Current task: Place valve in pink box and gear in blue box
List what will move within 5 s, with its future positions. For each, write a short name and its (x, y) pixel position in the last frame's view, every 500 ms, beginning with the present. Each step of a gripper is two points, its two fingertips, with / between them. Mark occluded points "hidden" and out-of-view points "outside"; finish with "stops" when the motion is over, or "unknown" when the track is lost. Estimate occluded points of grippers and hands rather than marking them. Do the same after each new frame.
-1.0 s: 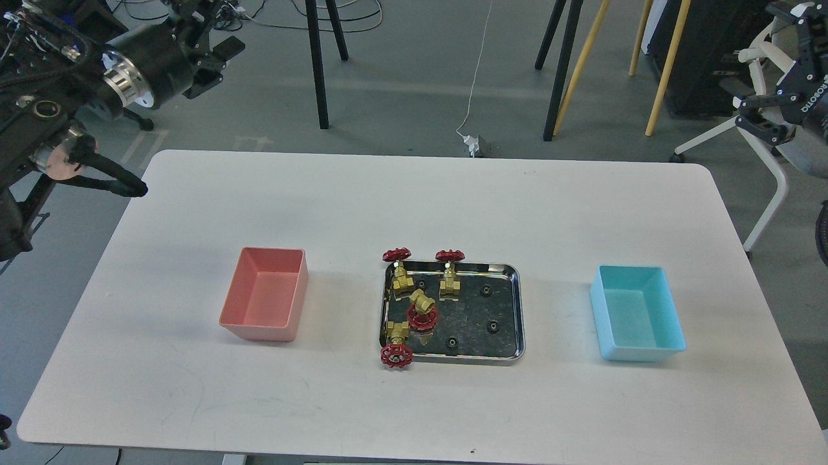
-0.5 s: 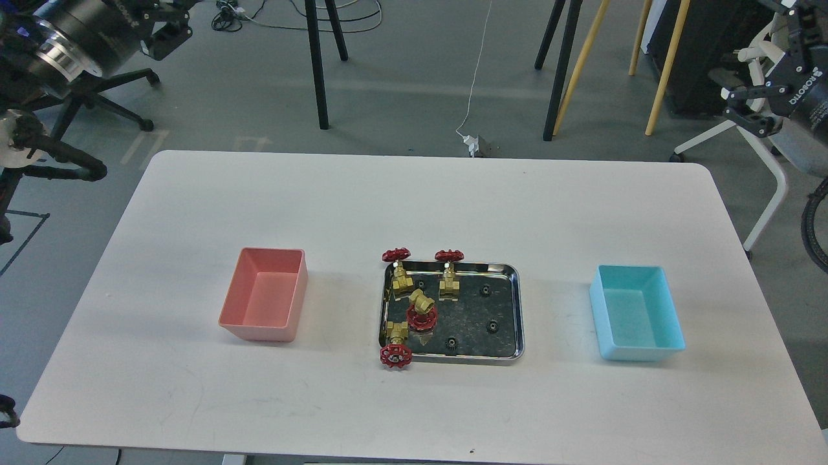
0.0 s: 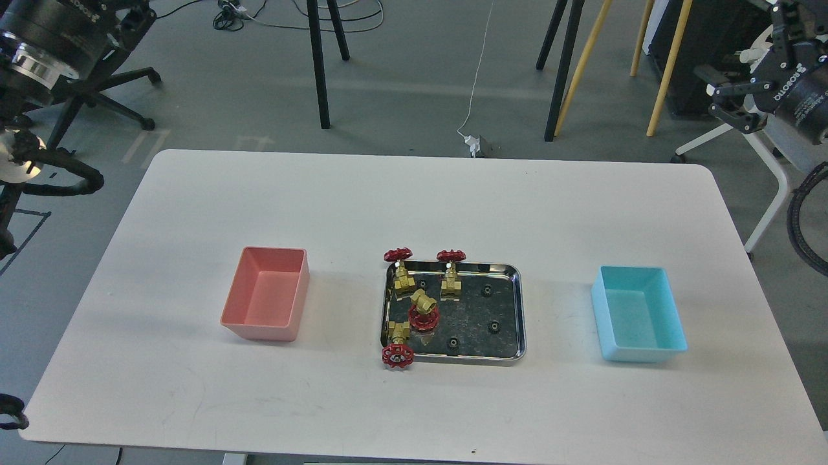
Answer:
brass valve with red handwheel: (423, 310) (423, 310) (423, 310) (423, 310) (423, 310) (423, 310) (425, 310) (416, 276) (329, 241) (258, 264) (263, 296)
robot's left gripper: outside (342, 59)/(320, 81) (417, 212)/(385, 181) (425, 309)/(394, 279) (435, 312)/(402, 285) (436, 312)/(409, 288) (434, 303)/(419, 290) (430, 281)/(426, 278) (321, 205)/(317, 203) (254, 268)/(249, 265) (272, 261)/(237, 248)
robot's right gripper: outside/(698, 62) outside/(693, 35) outside/(714, 20) outside/(727, 16) outside/(720, 16) outside/(717, 16) outside/(719, 17) outside/(715, 27) outside outside outside

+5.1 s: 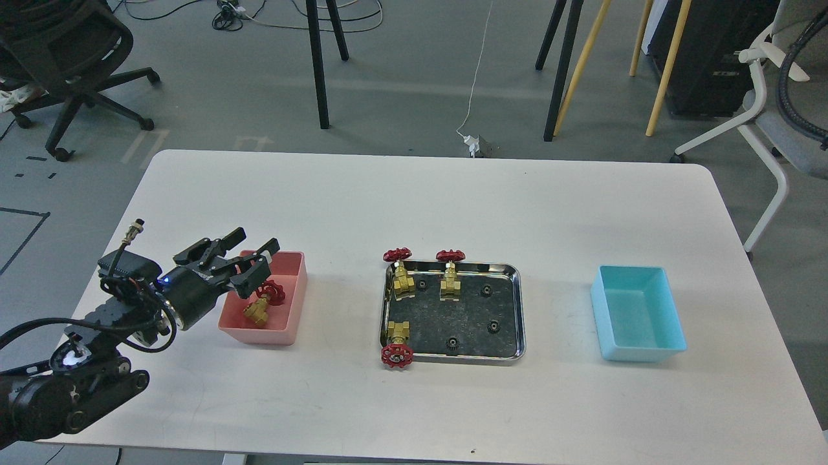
small black gear: (493, 327) (493, 327) (493, 327) hidden hidden hidden hidden (490, 337) (539, 304) (607, 262) (637, 307)
robot's left gripper: (270, 249)/(233, 238) (159, 32)/(142, 62) outside outside outside outside outside outside outside outside outside
robot's right gripper: outside outside (478, 185)/(520, 183) (473, 325)/(507, 296) (473, 346)/(502, 319) (484, 340)/(505, 318) (484, 333)/(498, 317) (489, 325)/(495, 318) (464, 275)/(468, 271) (601, 256)/(607, 254) (627, 303)/(658, 295)

